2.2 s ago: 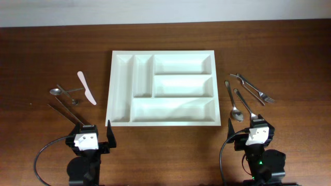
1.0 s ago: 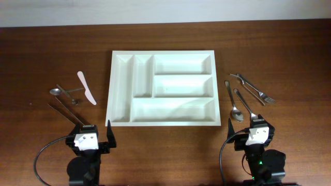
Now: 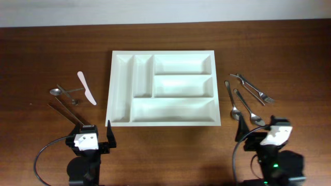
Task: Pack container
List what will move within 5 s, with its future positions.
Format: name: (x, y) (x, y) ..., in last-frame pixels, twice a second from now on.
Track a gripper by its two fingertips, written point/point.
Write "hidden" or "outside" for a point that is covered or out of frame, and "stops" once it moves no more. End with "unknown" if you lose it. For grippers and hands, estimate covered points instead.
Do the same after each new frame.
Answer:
steel fork: (257, 89) (257, 89) (257, 89) (257, 89) (256, 89) (257, 89) (257, 89) (255, 88) (250, 85) (249, 82) (249, 81)
robot's right gripper: (242, 115)/(271, 116) (243, 87)/(276, 87) (251, 89)/(273, 93) (267, 80)/(287, 94) (269, 89)/(280, 105) (266, 90)/(273, 105) (274, 93)/(281, 106) (268, 92)/(273, 102) (266, 95)/(266, 95) (266, 94)/(266, 94) (269, 94)/(269, 95)

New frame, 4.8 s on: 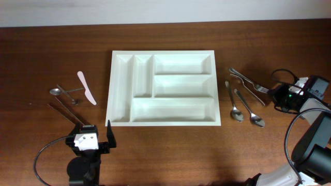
steel fork: (249, 81) (248, 81) (246, 81) (244, 77) (252, 62) (248, 52) (228, 56) (205, 64) (187, 71) stops
robot's right gripper: (269, 92)/(269, 92) (269, 94)/(272, 98) (260, 89)/(264, 94) (259, 88)/(259, 88) (267, 70)/(267, 70) (266, 61)/(266, 61) (219, 52)/(219, 52) (204, 64)/(207, 65) (212, 66)/(224, 69) (242, 73)/(257, 74) (241, 80)/(253, 80)

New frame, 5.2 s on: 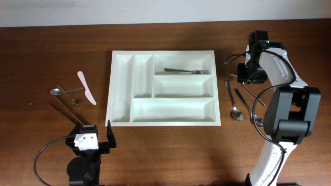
steel fork: (247, 88) (247, 89) (246, 89) (245, 92) (246, 72) (218, 65) (183, 63) (182, 70) stops
large steel spoon: (250, 110) (250, 110) (250, 110) (244, 113) (243, 114) hidden hidden hidden hidden (243, 114) (243, 114)
robot's right gripper: (240, 81)/(252, 82) (240, 84)/(246, 85) (239, 87)/(245, 87) (241, 87)/(241, 87) (245, 65)/(245, 65) (196, 52)/(196, 52) (176, 64)/(176, 64) (172, 70)/(178, 58) (209, 57)/(227, 53) (228, 57)/(249, 57) (237, 43)/(260, 43)

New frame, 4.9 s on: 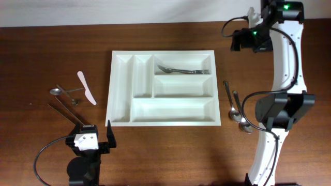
large steel spoon: (232, 104) (232, 104) (232, 104) (232, 103) (231, 103) (231, 103) (228, 107) stops
robot's right gripper: (233, 48)/(255, 48) (243, 60)/(268, 60) (242, 99)/(263, 109) (238, 121)/(259, 129) (240, 126)/(261, 134) (236, 124)/(255, 131) (237, 123)/(255, 130) (237, 120)/(255, 127) (235, 111)/(255, 117) (237, 104)/(254, 109) (239, 109)/(257, 113)

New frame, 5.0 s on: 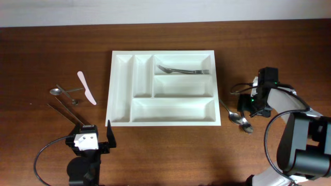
large steel spoon: (243, 114) (243, 114) (242, 114) (239, 111) (233, 99) (228, 87) (217, 77) (189, 79) (184, 86) (183, 88) (183, 90)
robot's right gripper: (239, 109)/(257, 113) (238, 110)/(253, 112) (240, 111)/(245, 112) (242, 111)/(242, 111) (262, 97)/(262, 97) (251, 83)/(251, 83) (213, 71)/(214, 71) (183, 77)/(183, 76) (180, 88)/(181, 88) (176, 82)/(183, 64) (207, 71)/(230, 63)

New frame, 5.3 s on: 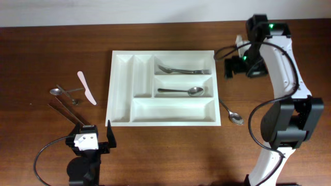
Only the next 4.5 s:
large steel spoon: (229, 110) (229, 110) (229, 110) (229, 110) (233, 107) (240, 104) (248, 106) (239, 104) (236, 105) (236, 105)
robot's right gripper: (225, 78)/(248, 76) (220, 107)/(242, 107) (225, 106)/(246, 107) (226, 109)/(247, 110) (228, 109)/(248, 110) (240, 104)/(259, 108) (246, 104)/(256, 107) (227, 96)/(238, 99) (225, 96)/(236, 99) (230, 101)/(242, 103)

